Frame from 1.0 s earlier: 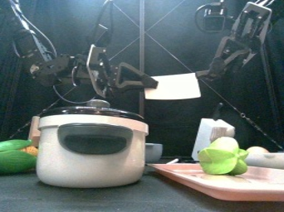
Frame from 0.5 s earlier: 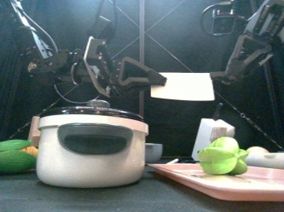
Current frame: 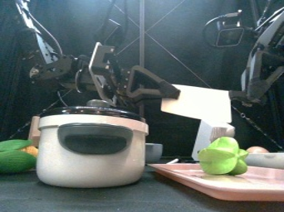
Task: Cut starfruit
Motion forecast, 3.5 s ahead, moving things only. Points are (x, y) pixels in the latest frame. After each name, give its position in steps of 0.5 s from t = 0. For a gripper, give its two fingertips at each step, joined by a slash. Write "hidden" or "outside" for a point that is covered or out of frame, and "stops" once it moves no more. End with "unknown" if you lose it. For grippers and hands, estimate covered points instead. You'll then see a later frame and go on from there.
toy cleaver with white blade: (201, 103) (205, 109) (210, 115) (213, 120) (211, 127) (211, 135) (210, 137) (210, 139)
green starfruit half: (223, 157) (223, 157) (223, 157) (223, 157) (223, 157) (223, 158) (237, 161) (251, 164)
green starfruit half: (219, 156) (219, 156) (219, 156) (219, 156) (219, 156) (217, 158) (216, 159) (214, 160)
robot's left gripper: (175, 85)/(175, 84) (182, 97)/(182, 96) (183, 103)/(184, 102) (187, 112)/(187, 111) (185, 118)/(186, 117) (185, 128)/(186, 127) (186, 133)/(186, 133) (186, 137)/(186, 136)
robot's right gripper: (252, 99)/(247, 106) (259, 106)/(254, 112) (262, 111)/(256, 116) (261, 111)/(256, 117) (261, 119)/(255, 124) (262, 128)/(256, 131) (263, 132)/(257, 136) (263, 138)/(258, 141)

